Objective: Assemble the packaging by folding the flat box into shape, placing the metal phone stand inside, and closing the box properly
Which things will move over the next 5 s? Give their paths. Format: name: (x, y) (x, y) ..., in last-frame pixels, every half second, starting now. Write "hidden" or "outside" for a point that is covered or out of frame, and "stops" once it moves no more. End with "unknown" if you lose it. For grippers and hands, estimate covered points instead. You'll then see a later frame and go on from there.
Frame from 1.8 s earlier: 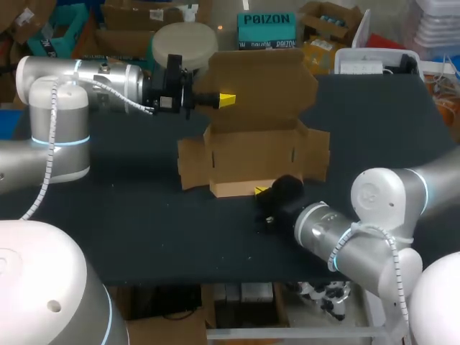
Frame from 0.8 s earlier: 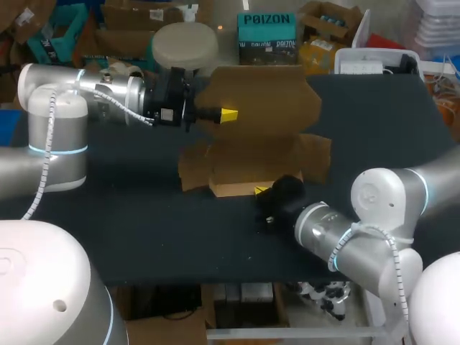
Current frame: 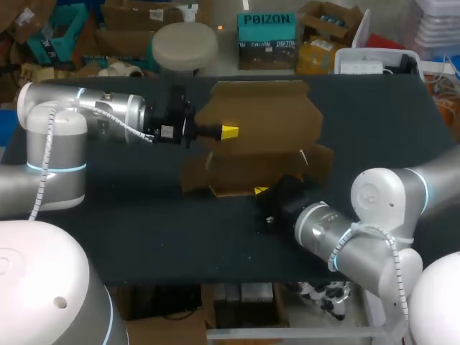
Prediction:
robot's right gripper: (261, 192) (261, 192) (261, 192) (261, 192) (261, 192) (262, 192) (268, 199) (290, 209) (317, 217) (333, 218) (352, 206)

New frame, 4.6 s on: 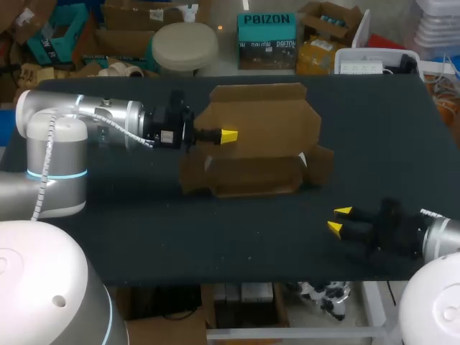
robot's right gripper: (337, 218) (354, 202) (347, 186) (335, 171) (328, 169) (327, 170) (325, 177) (321, 180) (312, 184) (305, 188) (297, 188)

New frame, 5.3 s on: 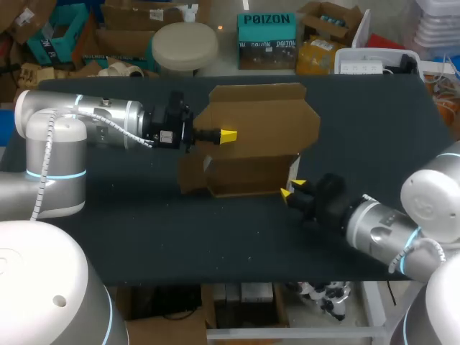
robot's right gripper: (293, 188) (301, 192) (315, 195) (318, 184) (311, 178) (303, 173) (299, 171) (296, 172) (294, 170) stops

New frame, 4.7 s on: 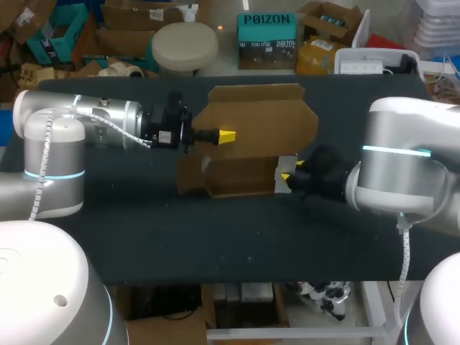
cardboard box: (249, 141) (249, 140) (249, 140) (249, 140) (248, 140) (248, 141) (249, 145) (251, 150) (256, 160) (264, 170) (273, 166)
robot's left gripper: (228, 134) (228, 134) (228, 134) (228, 134) (228, 134) (227, 134) (229, 135) (225, 133) (212, 134) (196, 130) (184, 128)
robot's right gripper: (293, 171) (292, 170) (291, 169) (291, 169) (289, 170) (291, 169) (292, 168) (294, 168) (300, 165) (305, 163) (306, 160)

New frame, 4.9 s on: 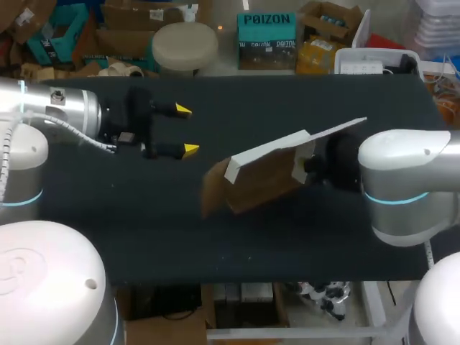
cardboard box: (271, 167) (279, 161) (290, 151) (290, 141) (287, 136) (284, 130) (273, 135) (269, 138) (265, 150) (261, 161) (257, 164)
robot's left gripper: (187, 129) (175, 127) (172, 126) (168, 130) (165, 132) (160, 136) stops
robot's right gripper: (306, 161) (307, 157) (313, 161) (325, 161) (326, 162) (330, 167) (326, 166) (323, 173) (318, 185) (315, 190) (311, 193)

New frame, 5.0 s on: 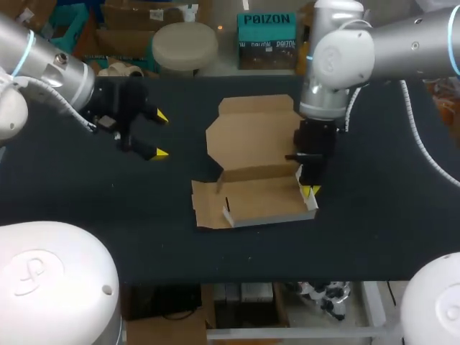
cardboard box: (257, 164) (254, 164) (253, 162) (253, 159) (251, 157) (249, 156) (249, 156) (249, 156) (251, 156) stops
robot's right gripper: (311, 193) (310, 192) (308, 190) (308, 189) (305, 186) (304, 185) (304, 184) (304, 187) (304, 188) (306, 189) (309, 187)

